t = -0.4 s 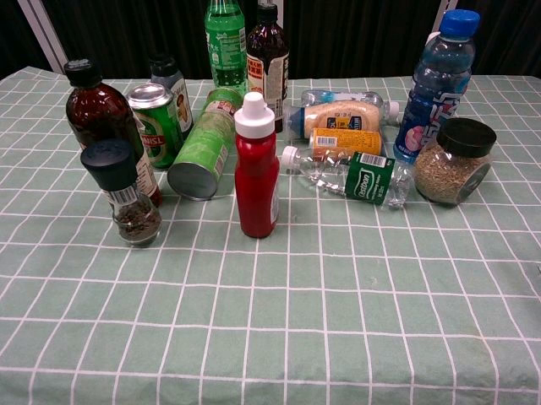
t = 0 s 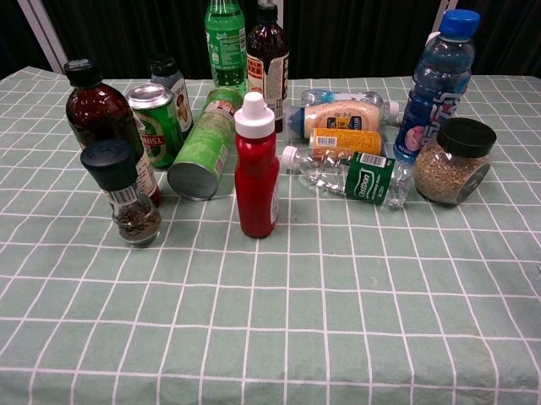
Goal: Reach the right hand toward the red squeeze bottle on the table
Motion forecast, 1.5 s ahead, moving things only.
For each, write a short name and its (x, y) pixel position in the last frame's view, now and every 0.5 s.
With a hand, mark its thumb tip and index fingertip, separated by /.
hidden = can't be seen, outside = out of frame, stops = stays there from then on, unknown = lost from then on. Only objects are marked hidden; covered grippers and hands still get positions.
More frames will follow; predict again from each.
red squeeze bottle with white cap: (256, 167) (256, 167) (256, 167) (257, 120)
right robot hand: outside (345, 192)/(305, 80) (267, 196)/(242, 96) (238, 135)/(228, 91)

